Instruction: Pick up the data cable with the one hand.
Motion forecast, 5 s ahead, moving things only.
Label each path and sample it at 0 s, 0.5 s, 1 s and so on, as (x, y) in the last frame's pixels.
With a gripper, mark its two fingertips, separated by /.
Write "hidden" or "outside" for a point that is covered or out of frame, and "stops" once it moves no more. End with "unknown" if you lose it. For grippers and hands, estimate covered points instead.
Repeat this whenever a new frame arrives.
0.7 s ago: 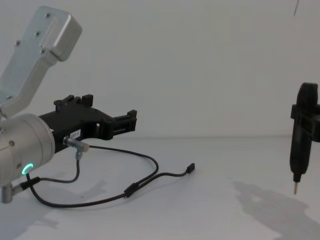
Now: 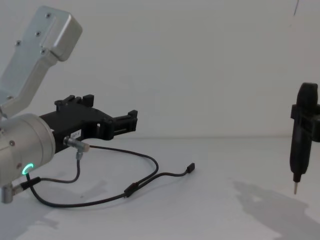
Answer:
black data cable: (110, 172) (110, 172) (110, 172) (110, 172) (110, 172) (110, 172) (111, 170) (114, 167) (117, 164) (120, 162) (122, 162)
black test pen: (302, 134) (302, 134) (302, 134) (302, 134) (302, 134) (302, 134) (302, 134) (302, 134) (302, 134) (298, 127) (287, 109)
left gripper: (134, 121)/(90, 102) (143, 141)/(103, 124) (152, 162)/(116, 145) (159, 175)/(126, 159) (168, 181)/(136, 165) (175, 185)/(150, 172) (174, 182)/(158, 173) (171, 168)/(161, 161) (169, 154)/(163, 150) (168, 145)/(164, 142) (167, 145)/(164, 142)
right gripper: (294, 113)/(305, 110) (294, 113)/(305, 110) (294, 113)/(305, 110) (294, 113)/(305, 110) (294, 113)/(305, 110) (294, 113)/(305, 110) (294, 113)/(305, 110) (294, 113)/(305, 110) (294, 113)/(305, 110) (289, 105)/(301, 103) (279, 86)/(289, 85)

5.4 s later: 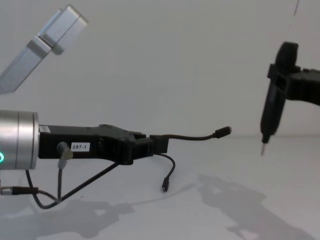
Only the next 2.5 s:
black test pen: (278, 94) (268, 85) (260, 78) (256, 73) (252, 72) (250, 75)
right gripper: (270, 71)/(281, 71) (261, 62)/(271, 63) (254, 54)/(263, 56) (250, 49)/(259, 51) (247, 47)/(256, 50) (244, 50)/(253, 53)

